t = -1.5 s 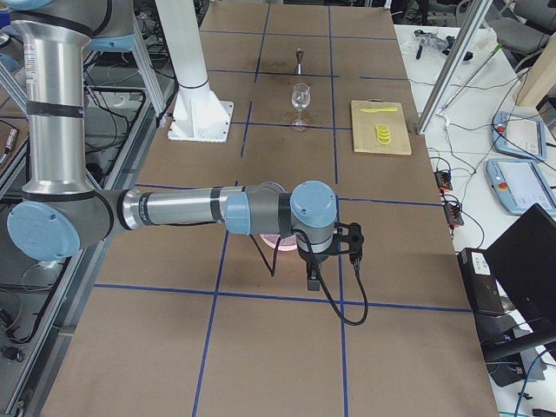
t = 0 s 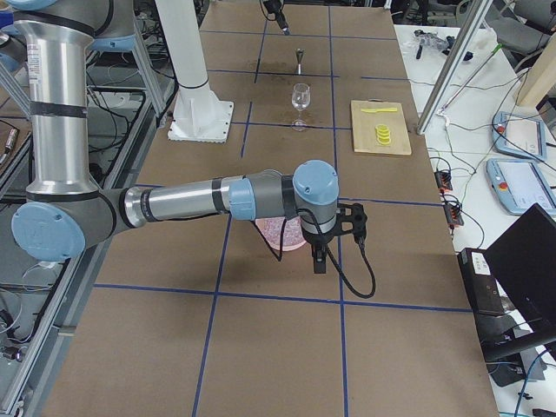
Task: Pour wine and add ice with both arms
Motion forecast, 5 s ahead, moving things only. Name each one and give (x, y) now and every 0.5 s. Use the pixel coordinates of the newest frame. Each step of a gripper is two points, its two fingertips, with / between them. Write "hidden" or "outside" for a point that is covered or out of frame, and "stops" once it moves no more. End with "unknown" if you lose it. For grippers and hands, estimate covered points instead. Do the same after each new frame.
steel jigger: (299, 62) (299, 62) (299, 62) (299, 62) (299, 62) (299, 62) (299, 62) (300, 60) (302, 58) (308, 46) (314, 41)
robot's left gripper: (285, 30)/(286, 37) (280, 39)/(281, 46) (287, 47)/(288, 56) (293, 55)/(294, 64) (296, 58)/(297, 68) (297, 60)/(298, 69) (298, 62)/(299, 68) (300, 63)/(300, 65) (302, 59)/(302, 62) (309, 48)/(309, 50) (316, 42)/(316, 44)
robot's right gripper: (318, 236)/(320, 267) (321, 233)/(323, 264) (321, 231)/(323, 262) (323, 224)/(321, 255) (323, 207)/(319, 236) (323, 203)/(318, 232) (322, 202)/(317, 230) (322, 201)/(317, 230) stops

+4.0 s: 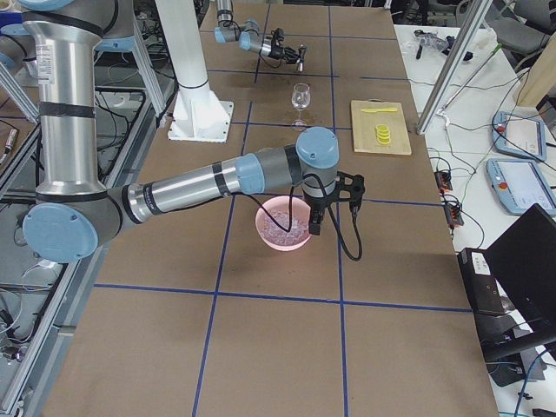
steel jigger: (301, 58) (308, 46) (314, 41) (313, 44) (311, 49) (308, 54) (306, 60) (307, 58) (304, 61) stops
robot's left gripper: (302, 60)/(302, 62) (308, 48)/(309, 50) (316, 42)/(316, 44) (319, 42)/(319, 44) (318, 43)/(317, 46) (312, 55)/(310, 58) (309, 64)/(307, 68) (311, 59)/(309, 63) (307, 63)/(306, 68) stops
robot's right gripper: (322, 201)/(317, 229) (321, 200)/(316, 229) (320, 198)/(316, 226) (316, 187)/(312, 214) (310, 184)/(306, 208) (300, 186)/(297, 209) (296, 187)/(293, 210) (296, 185)/(293, 209) stops

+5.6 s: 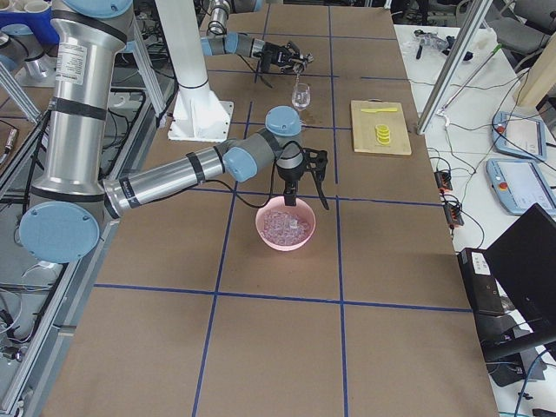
steel jigger: (303, 63) (304, 62) (304, 61) (305, 59) (303, 53) (302, 46) (301, 49) (299, 52) (297, 55) (298, 51) (298, 48)
robot's left gripper: (307, 62)/(306, 67) (308, 61)/(306, 66) (308, 60)/(306, 65) (308, 58)/(307, 63) (307, 52)/(305, 57) (305, 45)/(304, 50) (303, 50)/(302, 54) (300, 53)/(299, 56) (299, 57)/(298, 59) (299, 54)/(298, 57) (300, 49)/(299, 52)

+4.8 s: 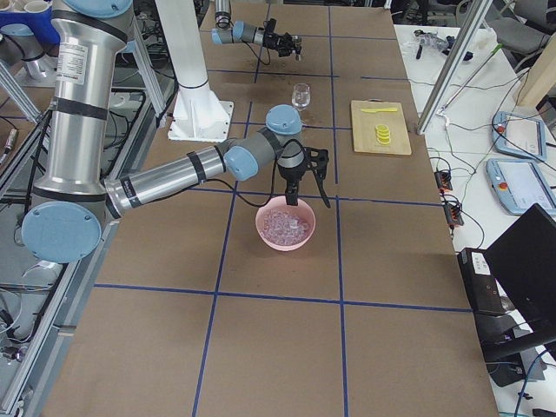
clear ice cube: (294, 225) (294, 225) (294, 225) (294, 225) (294, 225) (294, 225) (294, 225) (294, 224) (294, 218) (294, 207) (295, 196)
robot's right gripper: (298, 181)/(295, 204) (298, 185)/(295, 208) (293, 194)/(291, 215) (289, 205)/(288, 227) (285, 209)/(285, 230) (288, 211)/(288, 230) (290, 215)/(290, 232) (290, 221)/(290, 228) (290, 218)/(291, 223) (292, 205)/(292, 211) (293, 190)/(293, 196)

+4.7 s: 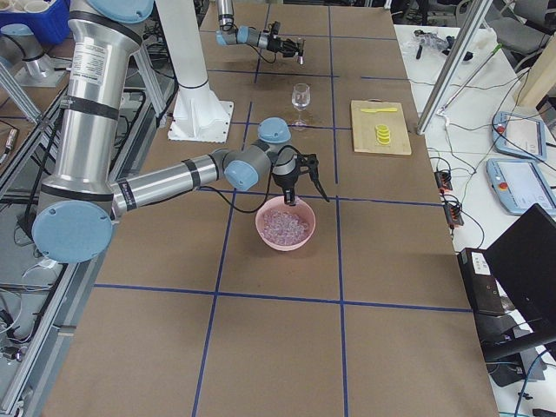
clear ice cube: (295, 202) (296, 193) (297, 185) (298, 182) (299, 178) (300, 177) (300, 177) (301, 173) (301, 170) (304, 150) (306, 130)
robot's left gripper: (301, 53)/(301, 55) (301, 54)/(301, 56) (301, 54)/(300, 57) (300, 55)/(300, 58) (300, 56)/(299, 59) (299, 58)/(299, 61) (299, 59)/(299, 62) (299, 59)/(297, 64) (296, 59)/(294, 68) (295, 60)/(291, 69) (292, 54)/(287, 63)
robot's right gripper: (292, 199)/(293, 205) (294, 187)/(294, 194) (294, 182)/(295, 188) (296, 175)/(297, 182) (297, 174)/(297, 181) (297, 174)/(297, 181) (297, 175)/(297, 181) (297, 175)/(297, 182) (298, 171)/(298, 177) (302, 146)/(302, 152) (303, 128)/(303, 135)

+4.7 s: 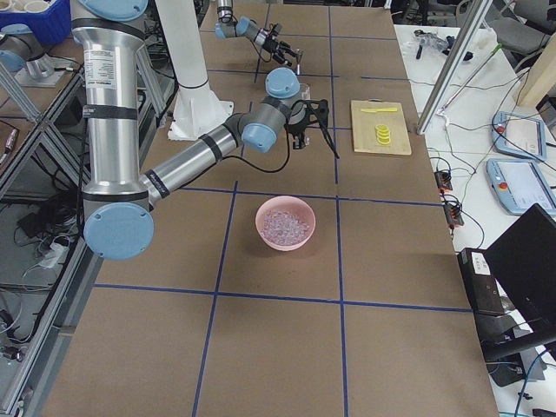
clear ice cube: (305, 142) (307, 124) (309, 106) (308, 95) (307, 85) (306, 77) (302, 80) (301, 87) (301, 97) stops
robot's left gripper: (294, 57)/(290, 66) (290, 55)/(285, 64) (281, 54)/(275, 63) (275, 50)/(269, 57) (272, 43)/(267, 49) (272, 37)/(269, 43) (274, 34)/(271, 40) (275, 33)/(272, 39) (275, 32)/(272, 37) (288, 21)/(284, 28) (318, 0)/(313, 10)
robot's right gripper: (302, 139)/(302, 145) (304, 122)/(304, 128) (306, 102)/(306, 109) (308, 92)/(307, 98) (306, 80)/(306, 86) (302, 74)/(302, 80) (298, 78)/(298, 84) (298, 80)/(297, 86) (299, 74)/(296, 90) (307, 80)/(303, 99) (309, 98)/(307, 118)

